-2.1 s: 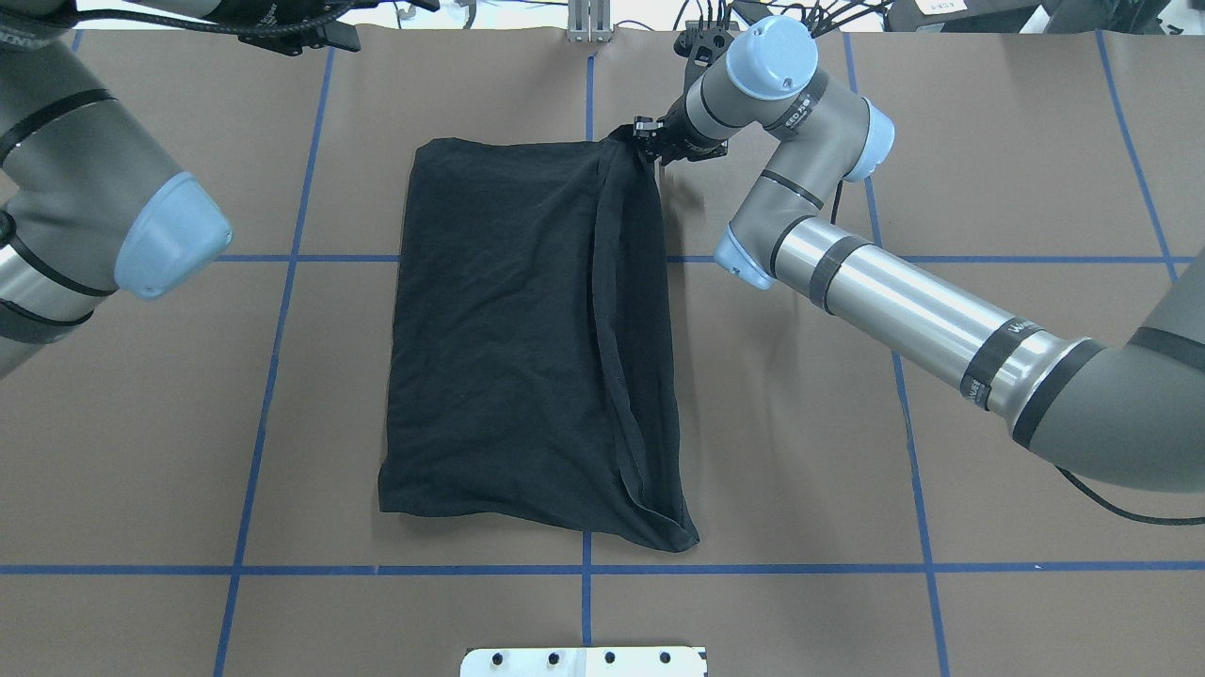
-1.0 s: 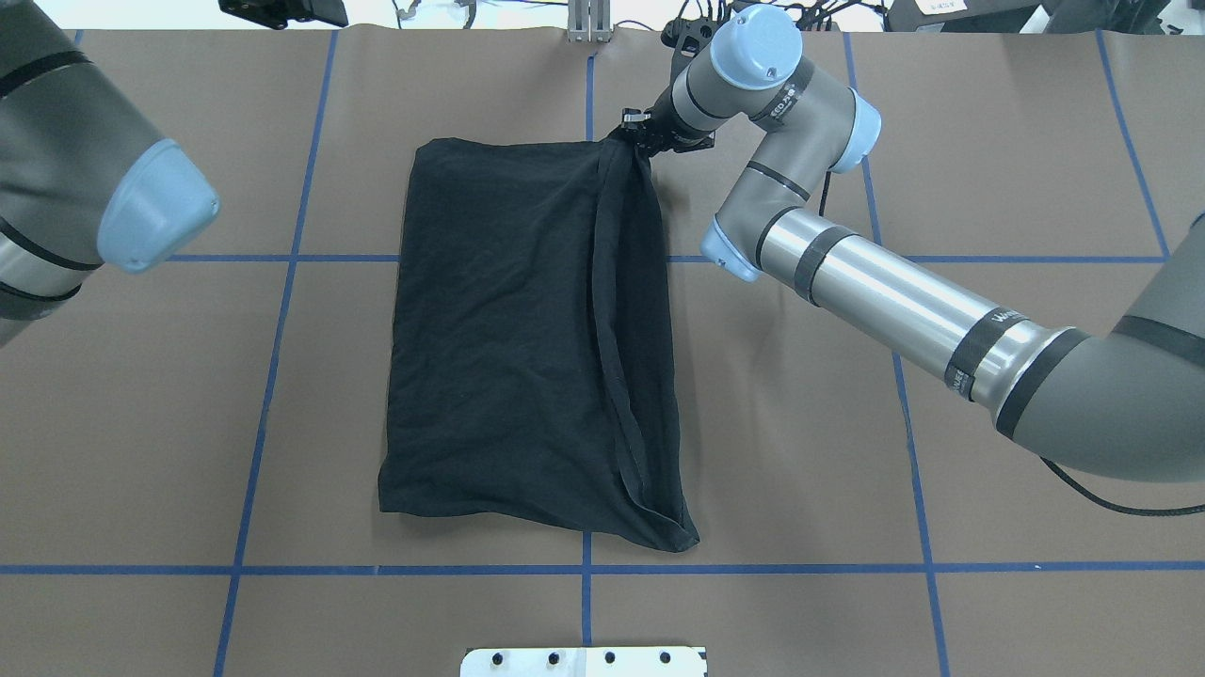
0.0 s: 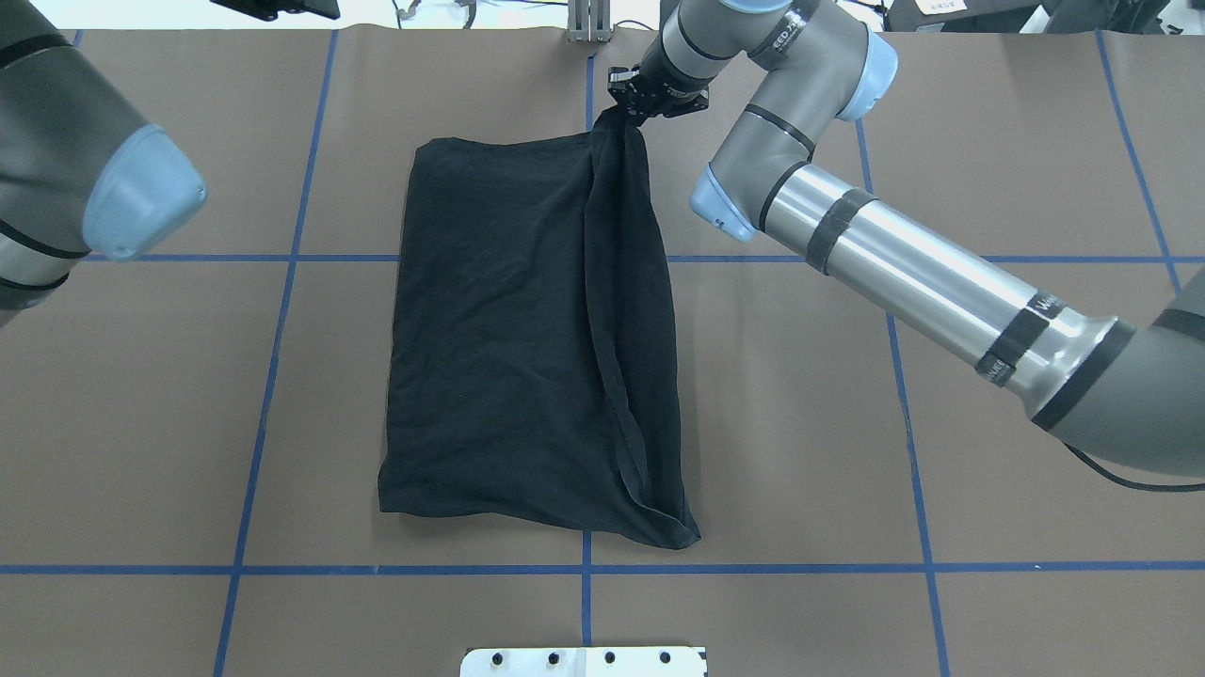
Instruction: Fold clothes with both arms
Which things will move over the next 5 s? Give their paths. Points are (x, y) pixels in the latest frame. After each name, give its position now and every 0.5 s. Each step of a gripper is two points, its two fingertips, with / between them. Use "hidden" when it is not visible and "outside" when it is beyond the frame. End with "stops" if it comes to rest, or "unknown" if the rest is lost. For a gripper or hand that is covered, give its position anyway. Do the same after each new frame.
robot's left gripper: (338, 6)/outside (337, 6)/outside (337, 7)/outside (336, 8)/outside (337, 9)/outside (337, 9)/outside (335, 26)/outside (253, 112)/(324, 77) (205, 162)/(277, 127) (207, 173)/(280, 138) (206, 174)/(279, 139)
robot's right gripper: (634, 120)/(634, 120) (678, 143)/(678, 143) (676, 138)/(685, 139) (621, 115)/(680, 123) (636, 138)/(695, 150) (672, 162)/(714, 171) (659, 149)/(704, 159) (613, 174)/(681, 187) (592, 293)/(664, 293) (612, 342)/(680, 333) (605, 342)/(671, 327)

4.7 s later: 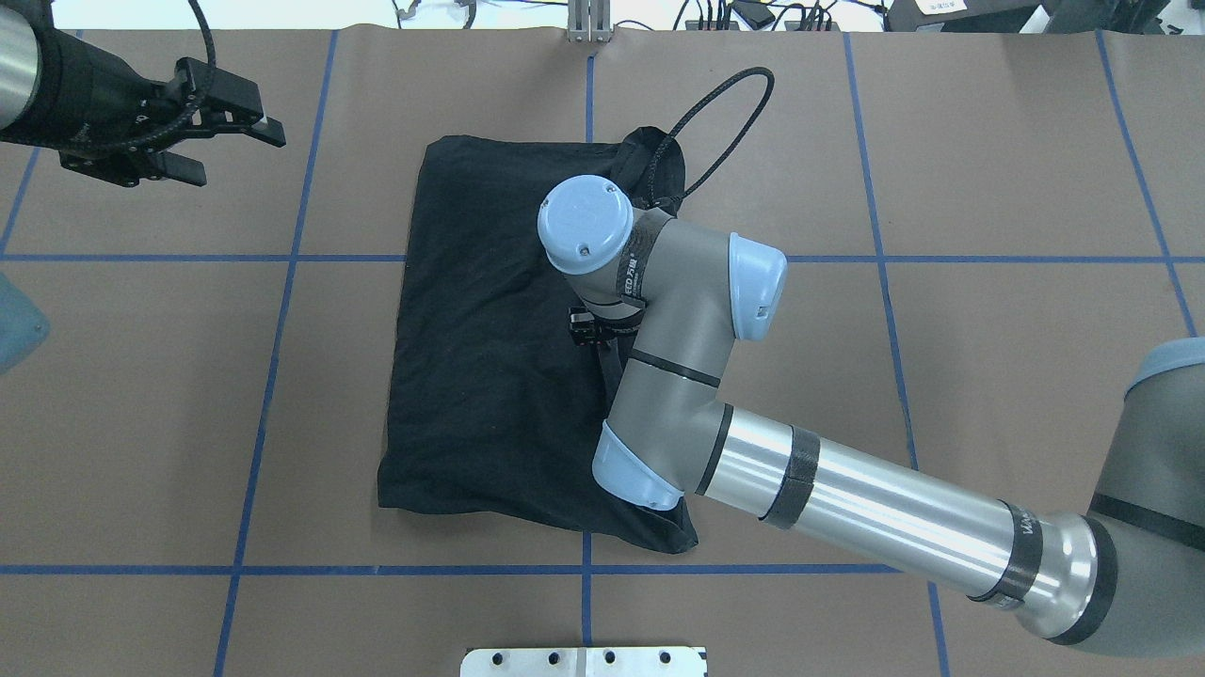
robot's right gripper: (612, 343)/(679, 331) (601, 341)/(667, 325) (591, 341)/(656, 324) (605, 332)/(669, 315) (657, 319)/(722, 297) (686, 331)/(755, 306) (631, 371)/(699, 345) (616, 413)/(682, 385) (612, 424)/(677, 395) (616, 426)/(680, 396) (633, 409)/(697, 380)

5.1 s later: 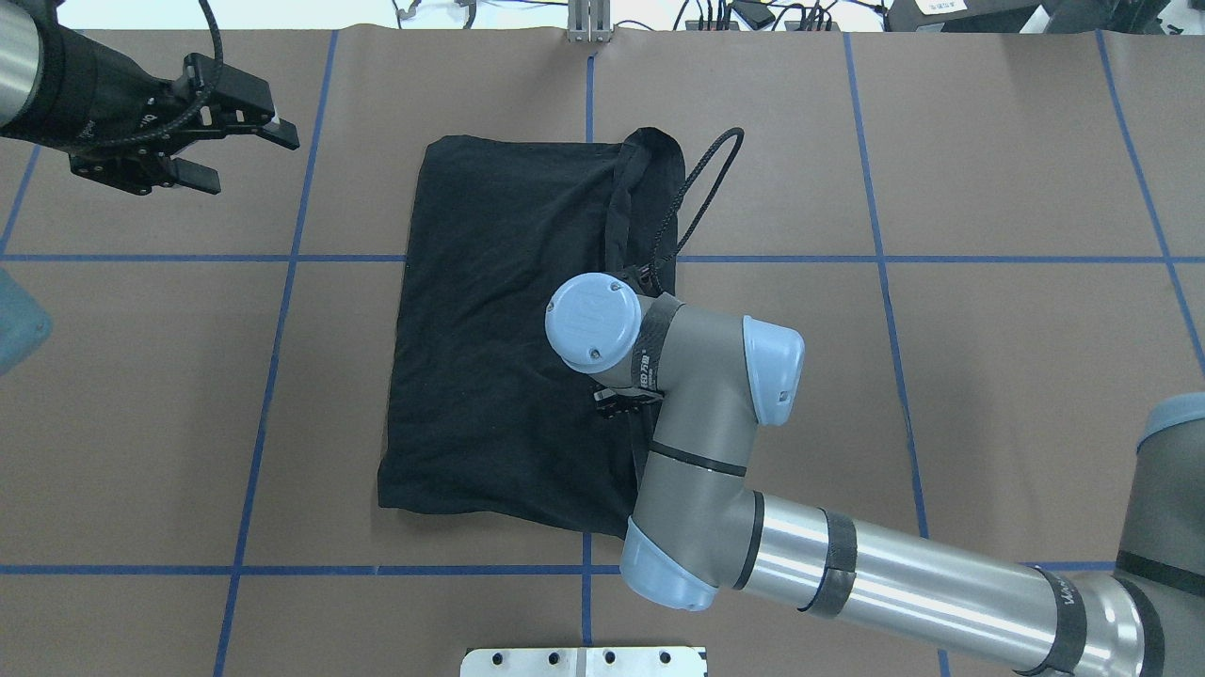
robot's left gripper: (222, 181)/(294, 141) (230, 177)/(302, 136) (230, 176)/(302, 135) (228, 176)/(301, 135) (230, 176)/(302, 133) (232, 176)/(304, 133) (240, 175)/(312, 130) (242, 175)/(314, 130) (243, 176)/(315, 131) (245, 173)/(318, 127) (251, 170)/(324, 124)
robot's right gripper: (640, 404)/(703, 376) (685, 378)/(748, 351) (650, 379)/(717, 350) (616, 430)/(684, 401) (622, 453)/(687, 422) (653, 446)/(717, 417) (722, 420)/(787, 391) (741, 395)/(812, 367) (645, 357)/(713, 329) (606, 339)/(669, 313) (627, 333)/(687, 307)

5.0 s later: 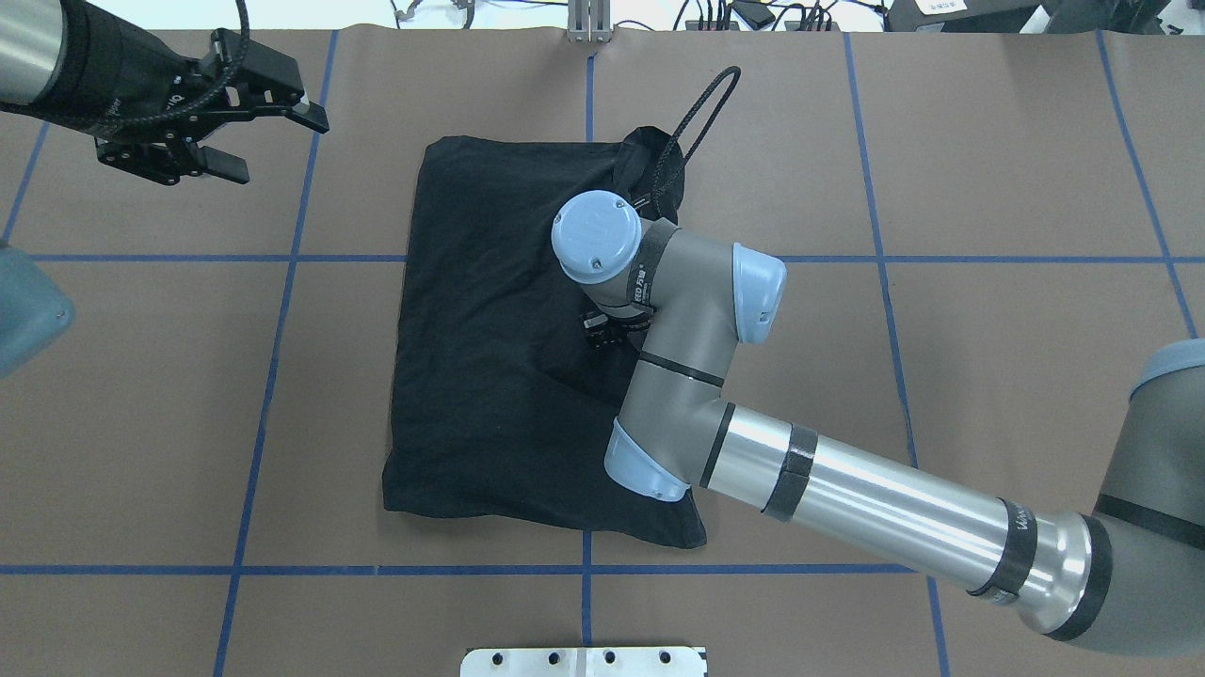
robot's right gripper: (625, 335)/(685, 309) (657, 311)/(717, 286) (704, 294)/(767, 266) (661, 261)/(727, 233) (615, 252)/(676, 225) (615, 274)/(674, 246) (634, 263)/(693, 235) (680, 243)/(738, 215) (720, 200)/(783, 169) (648, 184)/(712, 161) (615, 188)/(677, 169)

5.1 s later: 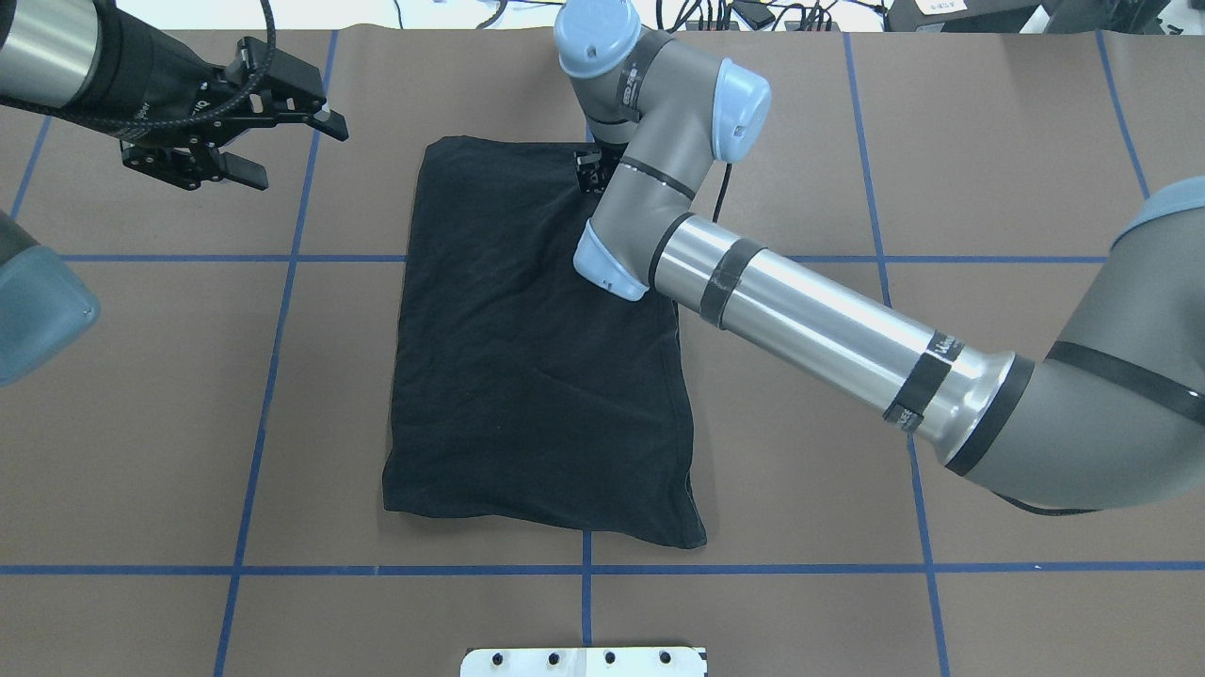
black garment: (540, 337) (543, 335) (565, 321) (588, 307) stops
robot's left gripper: (269, 177)/(342, 133) (273, 175)/(346, 130) (281, 180)/(354, 136) (288, 185)/(361, 143) (295, 182)/(369, 140) (344, 243)/(417, 210) (360, 292)/(424, 265) (392, 344)/(449, 320) (415, 403)/(472, 382) (422, 432)/(480, 413) (424, 441)/(481, 421)
robot's right gripper: (612, 197)/(673, 178) (623, 221)/(682, 203) (670, 207)/(728, 185) (754, 190)/(812, 161) (797, 185)/(861, 155) (787, 209)/(861, 192) (793, 241)/(872, 242) (780, 302)/(846, 316) (760, 322)/(824, 344) stops

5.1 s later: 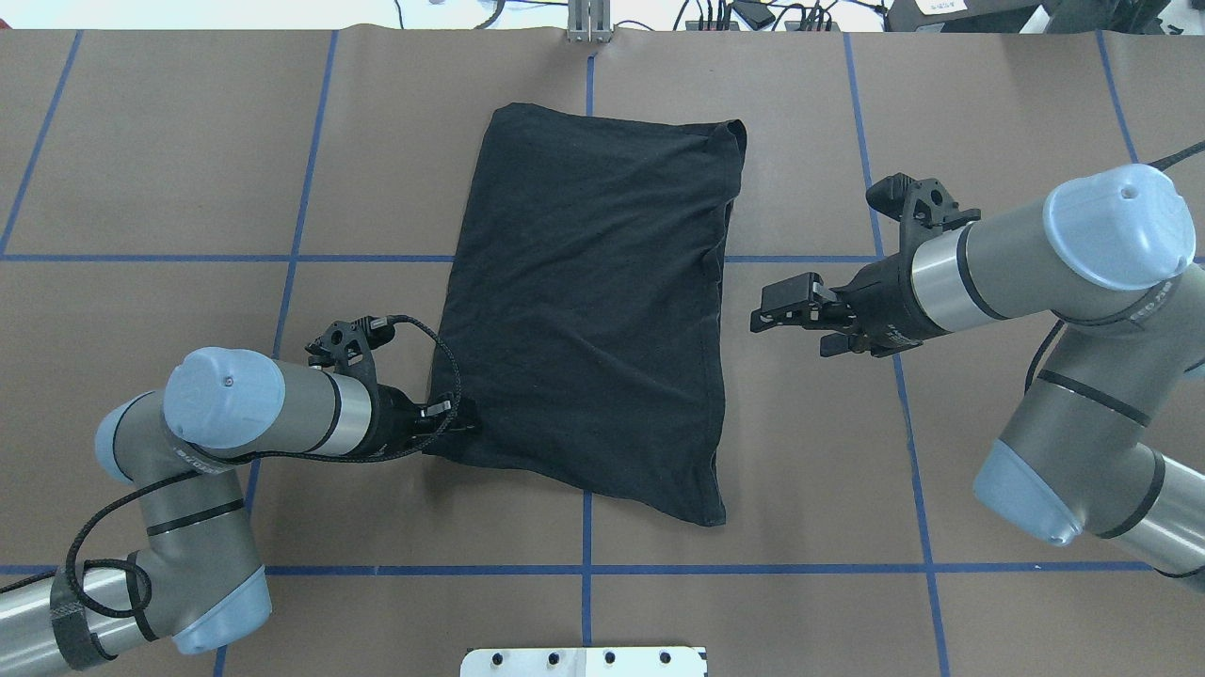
robot's left gripper: (430, 442)/(481, 424) (464, 449)/(468, 447) stops
robot's right gripper: (754, 324)/(817, 347) (730, 349)/(794, 374) (675, 451)/(741, 478) (655, 494)/(723, 522) (628, 485)/(695, 512) (634, 478)/(700, 506) (637, 482)/(693, 505) (628, 477)/(668, 494) (639, 481)/(650, 485) (632, 469)/(685, 493) (631, 479)/(698, 508)

